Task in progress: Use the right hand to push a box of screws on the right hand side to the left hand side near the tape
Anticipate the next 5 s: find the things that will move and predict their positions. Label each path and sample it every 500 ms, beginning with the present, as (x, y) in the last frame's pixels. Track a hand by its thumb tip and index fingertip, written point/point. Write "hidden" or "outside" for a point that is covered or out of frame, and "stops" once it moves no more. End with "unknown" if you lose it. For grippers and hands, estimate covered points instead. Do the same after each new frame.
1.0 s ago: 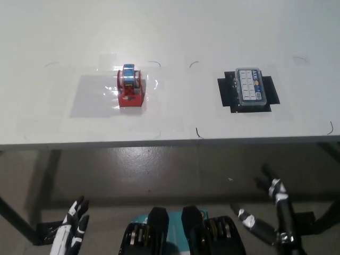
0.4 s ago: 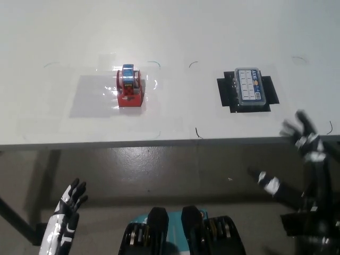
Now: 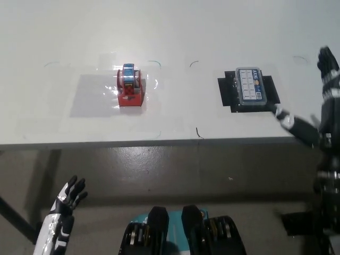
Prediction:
clear plastic screw box: (251, 86) (251, 86) (251, 86) (251, 86) (251, 86) (251, 86) (234, 86) (211, 90) (192, 93) (161, 101) (155, 102)
red tape dispenser: (130, 86) (130, 86) (130, 86) (130, 86) (130, 86) (130, 86) (122, 87) (122, 87) (123, 87) stops
left robot hand: (71, 217)/(75, 176) (78, 217)/(79, 174) (75, 218)/(78, 173) (74, 219)/(79, 171) (68, 215)/(75, 165) (65, 217)/(74, 164) (66, 213)/(76, 160) (63, 208)/(75, 154) (65, 208)/(73, 153) (59, 206)/(69, 151) (54, 205)/(62, 150)
right robot hand: (267, 104)/(326, 47) (260, 47)/(309, 1) (245, 22)/(292, 0) (237, 45)/(274, 17) (242, 73)/(276, 52) (239, 76)/(274, 56) (218, 76)/(252, 59) (193, 78)/(227, 62) (175, 81)/(209, 65) (145, 86)/(178, 71) (141, 84)/(173, 73)

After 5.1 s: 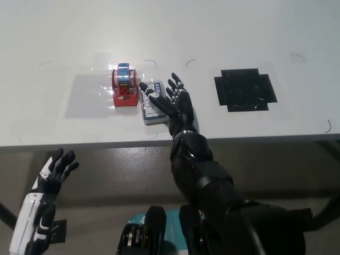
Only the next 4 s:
clear plastic screw box: (154, 103) (140, 107) stops
red tape dispenser: (125, 86) (116, 86) stops
left robot hand: (53, 205)/(61, 149) (50, 203)/(59, 148) (51, 203)/(59, 148) (55, 203)/(59, 149) (61, 188)/(62, 140) (62, 179)/(61, 138) (61, 180)/(58, 147) (64, 195)/(60, 165) (56, 216)/(54, 191)
right robot hand: (140, 84)/(173, 74) (140, 81)/(172, 77) (166, 72)/(204, 60) (251, 65)/(294, 45) (285, 144)/(322, 108) (267, 190)/(296, 144) (238, 204)/(259, 156) (242, 197)/(258, 153) (237, 200)/(250, 159)

